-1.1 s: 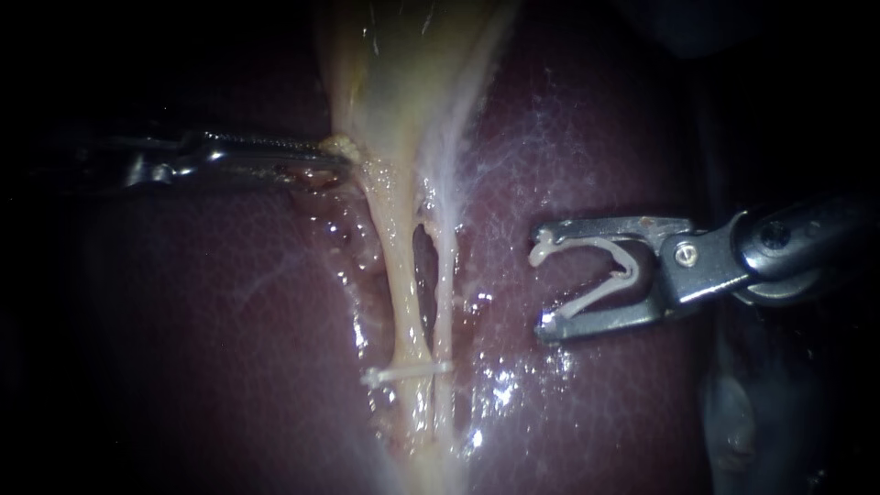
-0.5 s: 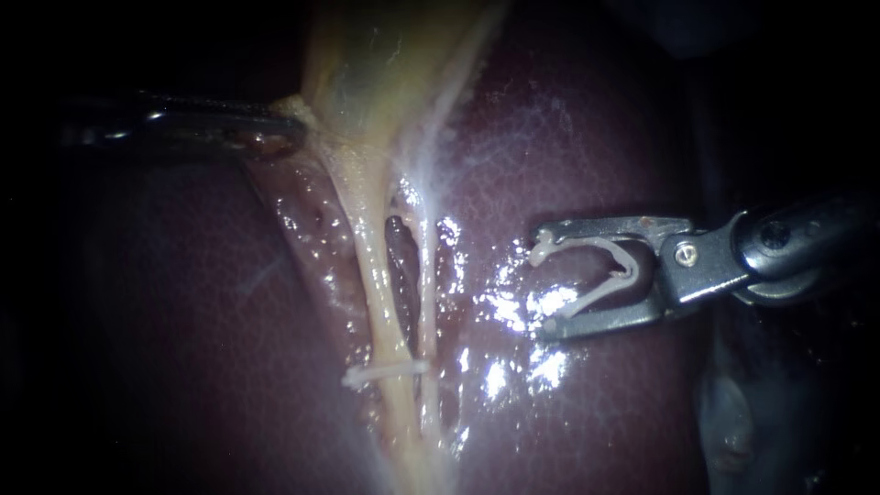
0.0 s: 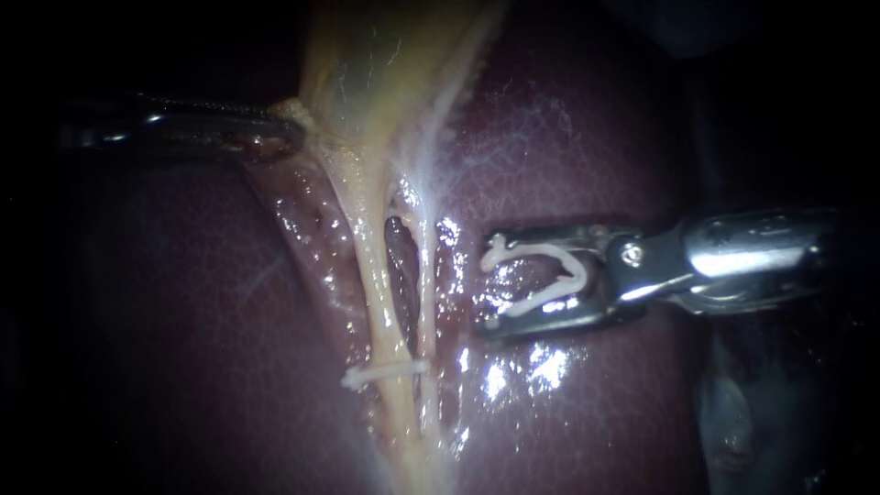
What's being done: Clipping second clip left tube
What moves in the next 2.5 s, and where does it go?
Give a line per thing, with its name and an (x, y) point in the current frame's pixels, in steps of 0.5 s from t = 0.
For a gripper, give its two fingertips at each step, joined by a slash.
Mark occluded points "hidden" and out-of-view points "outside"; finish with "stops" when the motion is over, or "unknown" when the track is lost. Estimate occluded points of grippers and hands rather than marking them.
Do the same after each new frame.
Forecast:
white surgical clip: (536, 274) (450, 308) (428, 316) (407, 325) (393, 333) (389, 340)
right gripper: (487, 241)/(483, 330) (411, 282)/(392, 356) (390, 296)/(373, 365) (369, 309)/(355, 374) (352, 321)/(343, 382) (342, 330)/(343, 387)

